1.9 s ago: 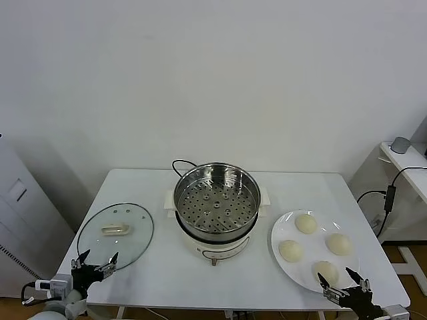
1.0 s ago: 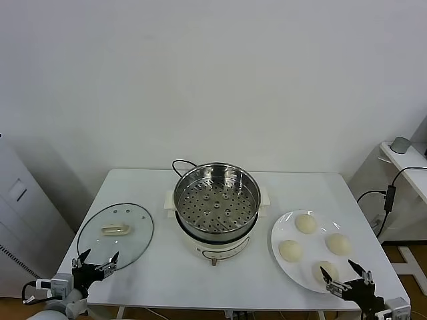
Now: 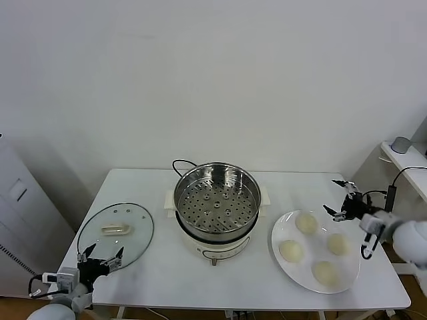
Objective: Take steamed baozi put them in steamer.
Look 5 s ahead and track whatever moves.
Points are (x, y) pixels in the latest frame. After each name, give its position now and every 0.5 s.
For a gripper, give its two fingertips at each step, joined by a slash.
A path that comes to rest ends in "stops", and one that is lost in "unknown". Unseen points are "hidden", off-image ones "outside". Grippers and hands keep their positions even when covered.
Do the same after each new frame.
white baozi: (306, 223) (306, 223) (306, 223) (306, 223) (306, 223) (308, 216) (299, 202) (269, 189) (239, 176) (224, 179) (219, 188)
robot's right gripper: (331, 183)/(325, 207) (319, 197)/(323, 222) (318, 208)/(326, 231) (310, 214)/(317, 237) (303, 218)/(307, 232) (306, 214)/(310, 226) (293, 176)/(300, 189) (246, 160)/(258, 170) (223, 170)/(236, 176) (215, 186)/(229, 189) (212, 191)/(228, 195)

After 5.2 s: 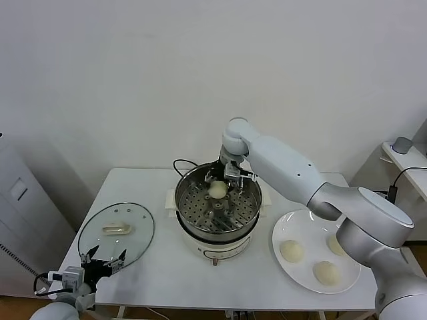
white baozi: (291, 251) (291, 251) (291, 251) (291, 251) (291, 251) (291, 251) (291, 251) (289, 242) (284, 221) (279, 200) (244, 184)
robot's right gripper: (208, 188)/(229, 193) (221, 171)/(245, 179) (262, 173)/(286, 190) (295, 204)/(310, 229) (299, 229)/(310, 255) (297, 236)/(306, 262) (294, 240)/(300, 263) (292, 245)/(295, 259) (294, 234)/(298, 247) (281, 192)/(284, 206) (242, 179)/(242, 192)

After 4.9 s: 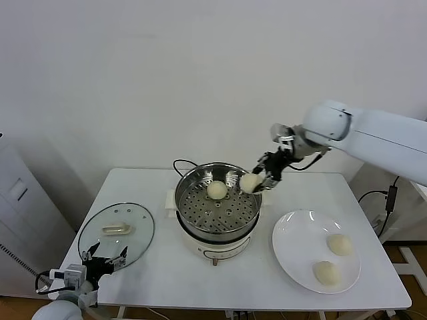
white baozi: (251, 183) (218, 187) (202, 198) (199, 203) (197, 207) stops
white baozi: (326, 273) (326, 273) (326, 273) (326, 273) (326, 273) (326, 273) (326, 273) (326, 273) (326, 273) (326, 273) (320, 261)
robot's right gripper: (248, 178)/(250, 192) (218, 184)/(217, 197) (205, 196)/(205, 209) (203, 198)/(202, 217) (215, 188)/(215, 212) (268, 188)/(275, 214) (307, 217)/(319, 244) (317, 243)/(330, 270) (321, 254)/(333, 281) (323, 264)/(331, 283) (323, 261)/(328, 275)

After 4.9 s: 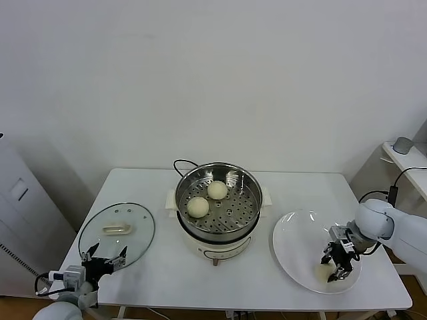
white baozi: (326, 272) (298, 219) (268, 190) (231, 197) (222, 213) (221, 221) stops
robot's right gripper: (324, 266)/(329, 279) (303, 210)/(309, 223) (253, 177)/(262, 188) (223, 200)/(237, 205) (215, 219)/(229, 220) (211, 227)/(232, 227) (213, 205)/(240, 208) (253, 167)/(279, 178) (309, 177)/(330, 197) (330, 209)/(347, 232) (336, 225)/(350, 248)

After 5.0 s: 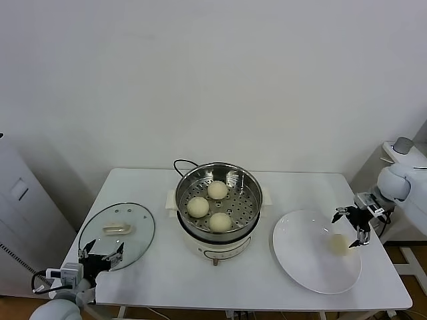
white baozi: (340, 244) (340, 244) (339, 243) (318, 218) (298, 194) (268, 182) (251, 186) (243, 195) (240, 203) stops
robot's left gripper: (95, 242)/(122, 244) (95, 244)/(122, 246) (95, 244)/(122, 246) (96, 243)/(122, 245) (96, 243)/(123, 245) (97, 241)/(124, 243) (98, 241)/(125, 243) (98, 240)/(125, 242) (98, 241)/(125, 243) (96, 237)/(123, 238) (92, 233)/(119, 235)
robot's right gripper: (336, 225)/(350, 248) (337, 234)/(350, 256) (337, 240)/(344, 252) (333, 222)/(339, 234) (299, 189)/(304, 201) (269, 177)/(271, 190) (253, 182)/(254, 194) (245, 192)/(246, 204) (244, 191)/(243, 212) (247, 169)/(242, 191) (257, 140)/(243, 155)

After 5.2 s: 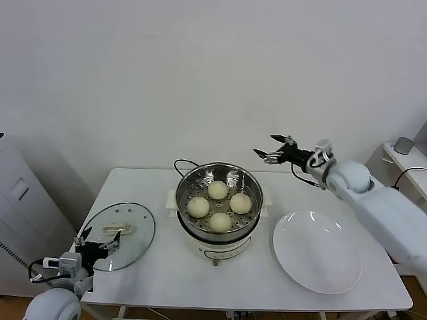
glass lid with cream handle: (116, 237) (116, 237) (116, 237) (116, 237) (116, 237) (116, 237) (116, 237) (115, 233) (112, 225) (103, 196) (124, 182)
robot's left gripper: (92, 230)/(119, 233) (86, 228)/(113, 235) (85, 230)/(108, 244) (96, 225)/(109, 242) (100, 221)/(108, 238) (107, 218)/(112, 234) (110, 211)/(115, 227) (115, 214)/(117, 221) (112, 208)/(113, 209) (98, 178)/(99, 179) (122, 161)/(123, 162)
robot's right gripper: (275, 138)/(258, 150) (310, 159)/(288, 165) (332, 193)/(309, 196) (340, 212)/(317, 213) (337, 216)/(313, 218) (333, 218)/(310, 219) (333, 219)/(310, 220) (335, 218)/(312, 219) (336, 217)/(313, 217) (339, 212)/(316, 213) (343, 210)/(319, 211)

